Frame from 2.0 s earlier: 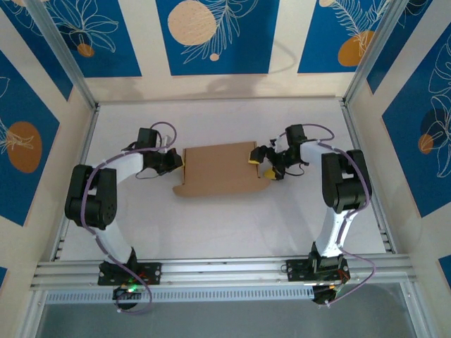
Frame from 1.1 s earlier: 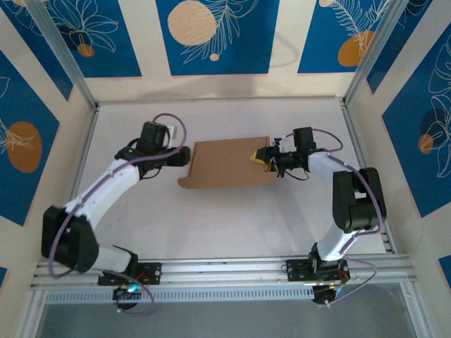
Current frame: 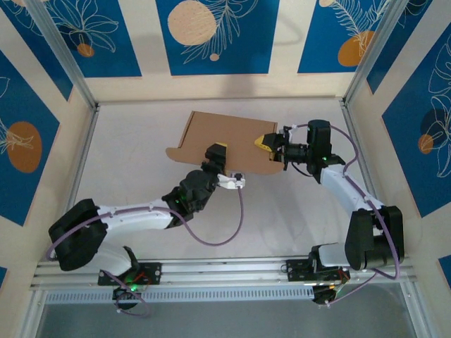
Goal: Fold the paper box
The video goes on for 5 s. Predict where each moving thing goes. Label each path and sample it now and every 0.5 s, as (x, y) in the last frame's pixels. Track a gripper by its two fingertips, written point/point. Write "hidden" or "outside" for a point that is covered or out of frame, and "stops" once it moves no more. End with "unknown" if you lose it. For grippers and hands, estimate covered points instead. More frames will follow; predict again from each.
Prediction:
brown cardboard box: (227, 143) (229, 165) (232, 188) (235, 187) (235, 186) (236, 185) (234, 184) stops
robot's left gripper: (225, 144)/(225, 158) (222, 145)/(222, 157) (223, 175)/(221, 188) (235, 181)/(236, 193) (235, 178)/(237, 191) (238, 176)/(239, 191) (237, 167)/(243, 187) (225, 150)/(231, 152) (229, 168)/(233, 168) (229, 175)/(231, 176) (228, 177)/(230, 178)
robot's right gripper: (255, 145)/(257, 155) (261, 140)/(266, 158) (287, 141)/(300, 146) (284, 148)/(293, 160) (270, 161)/(277, 176) (266, 165)/(269, 173) (266, 168)/(266, 168) (265, 165)/(265, 166) (264, 164)/(265, 165) (263, 165)/(266, 169) (268, 161)/(274, 166)

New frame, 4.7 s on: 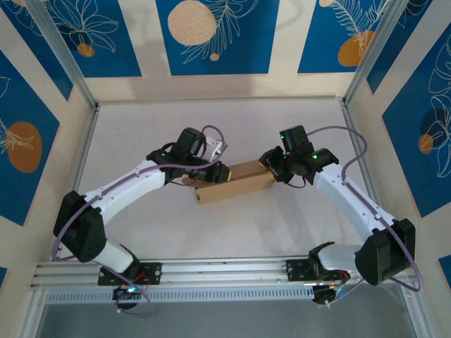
brown cardboard box: (233, 182) (234, 181) (234, 180) (230, 177) (228, 175) (229, 177) (232, 182) (229, 187) (227, 187) stops
robot's left gripper: (228, 176)/(231, 177) (228, 177)/(230, 178) (228, 176)/(232, 177) (218, 157)/(230, 161) (215, 147)/(224, 159) (224, 160)/(225, 163) (227, 166)/(227, 166) (223, 168)/(223, 168) (221, 168)/(221, 168) (218, 166)/(218, 166) (217, 167)/(217, 167)
robot's right gripper: (262, 163)/(269, 171) (265, 157)/(270, 162) (263, 161)/(267, 164) (269, 146)/(281, 144) (263, 152)/(273, 139) (269, 148)/(278, 136) (281, 158)/(288, 146) (275, 171)/(280, 160) (274, 167)/(275, 164) (266, 165)/(267, 165) (257, 164)/(259, 163)

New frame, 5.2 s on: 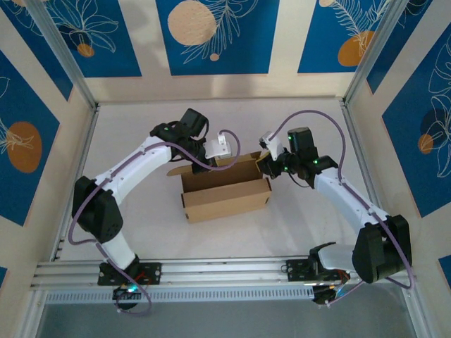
brown cardboard box: (225, 187) (232, 180) (240, 173) (250, 178) (254, 180) (254, 180) (258, 178) (259, 175) (258, 173) stops
robot's left gripper: (217, 166)/(217, 166) (219, 162)/(219, 162) (230, 153)/(230, 153) (246, 157)/(246, 158) (250, 159)/(250, 160) (249, 159)/(249, 159) (244, 144)/(247, 166) (205, 143)/(212, 158) (211, 149)/(215, 157) (210, 153)/(211, 155) (212, 154)/(212, 154)
robot's right gripper: (256, 163)/(258, 161) (256, 154)/(259, 152) (277, 129)/(281, 129) (274, 144)/(283, 156) (264, 154)/(268, 167) (263, 154)/(265, 160) (267, 152)/(267, 153) (268, 148)/(268, 148) (266, 145)/(266, 146) stops

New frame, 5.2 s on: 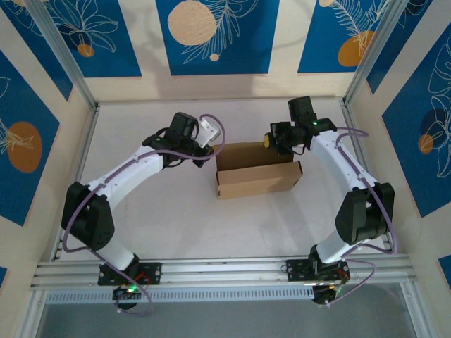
brown cardboard box: (256, 169) (255, 165) (256, 165) (254, 168) (254, 171) (256, 175) (256, 178) stops
robot's left gripper: (213, 152)/(213, 152) (216, 146)/(220, 147) (217, 147)/(225, 148) (206, 145)/(216, 149) (239, 191)/(241, 193) (246, 200)/(248, 202) (244, 190)/(246, 191) (241, 187)/(245, 190) (219, 147)/(233, 164) (228, 171)/(235, 192) (231, 172)/(235, 184)
robot's right gripper: (265, 142)/(265, 143) (265, 140)/(266, 141) (266, 140)/(266, 141) (262, 141)/(262, 142) (261, 145)/(261, 145) (264, 149)/(264, 150) (268, 159)/(268, 160) (270, 166)/(270, 167) (269, 167)/(269, 167) (268, 167)/(269, 168) (265, 165)/(269, 173)

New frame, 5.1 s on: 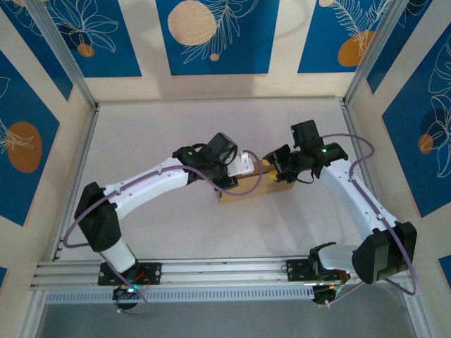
brown cardboard box: (255, 181) (254, 180) (253, 178) (251, 174) (248, 171) (247, 171) (249, 172) (250, 172) (249, 168) (247, 166) (246, 164)
robot's left gripper: (232, 171)/(235, 182) (232, 166)/(236, 180) (227, 165)/(232, 180) (223, 164)/(229, 179) (217, 159)/(221, 173) (219, 160)/(223, 174) (219, 161)/(222, 174) (219, 161)/(222, 173) (217, 159)/(221, 171) (214, 156)/(217, 169) (212, 154)/(216, 168)
robot's right gripper: (265, 163)/(270, 172) (279, 140)/(291, 142) (290, 163)/(302, 152) (289, 155)/(299, 142) (293, 148)/(303, 138) (287, 155)/(291, 146) (294, 153)/(296, 148) (292, 153)/(293, 152) (289, 149)/(289, 148) (286, 152)/(287, 152) (284, 151)/(284, 151)

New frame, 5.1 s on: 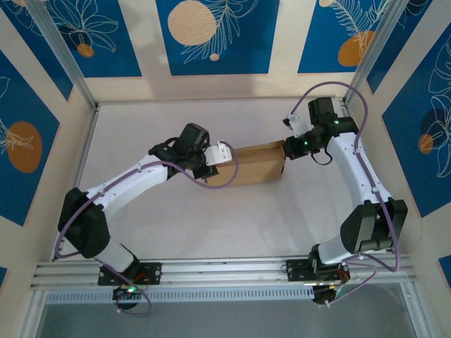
robot's left gripper: (212, 154)/(216, 168) (211, 153)/(216, 167) (212, 152)/(217, 166) (202, 139)/(213, 157) (189, 146)/(201, 161) (193, 158)/(198, 163) (198, 156)/(200, 159) (197, 157)/(199, 158) (201, 151)/(201, 151) (200, 148)/(200, 148) (199, 147)/(199, 147)
robot's right gripper: (284, 152)/(284, 151) (283, 157)/(283, 157) (285, 161)/(286, 161) (287, 160)/(288, 160) (286, 158)/(287, 158) (285, 158)/(286, 158) (284, 158)/(285, 158) (284, 158)/(284, 158) stops

